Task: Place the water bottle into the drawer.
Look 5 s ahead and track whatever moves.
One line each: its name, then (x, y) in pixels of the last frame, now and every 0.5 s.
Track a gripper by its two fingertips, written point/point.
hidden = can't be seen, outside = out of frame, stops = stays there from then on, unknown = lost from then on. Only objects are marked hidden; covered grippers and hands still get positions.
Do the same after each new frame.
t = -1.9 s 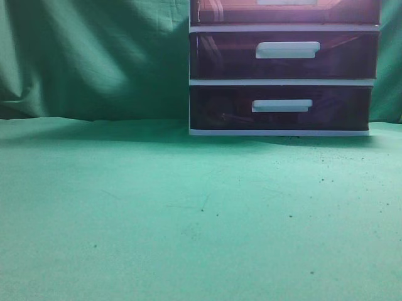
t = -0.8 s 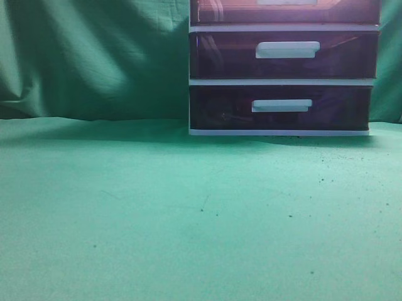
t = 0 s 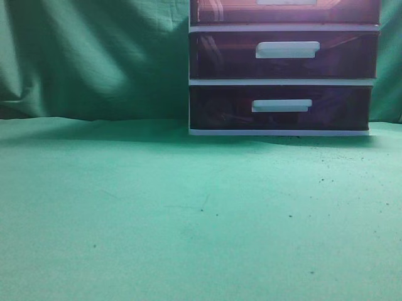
black gripper: outside outside outside outside outside outside outside outside outside (325, 8)/(323, 0) (317, 15)/(303, 0)

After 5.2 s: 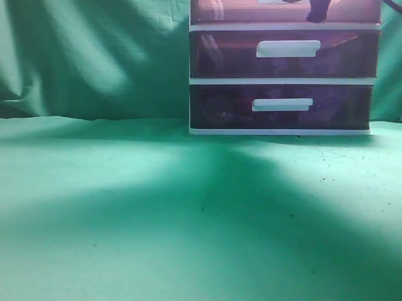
black gripper: (312, 20)/(289, 1) (318, 24)/(298, 0) (338, 19)/(328, 0) (349, 16)/(345, 0) (348, 16)/(345, 0) (348, 16)/(345, 0) (348, 16)/(345, 0) (347, 16)/(345, 0) (349, 18)/(347, 0) (352, 21)/(349, 0) (347, 16)/(344, 0)

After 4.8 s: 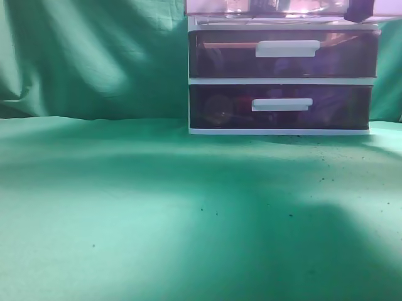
clear water bottle: (269, 5) (271, 6) (266, 9) (260, 13) stops
black gripper: (351, 19)/(347, 0) (340, 12)/(337, 0) (323, 18)/(318, 0) (312, 20)/(289, 2) (299, 12)/(273, 8) (293, 3)/(264, 2) outside outside outside outside outside

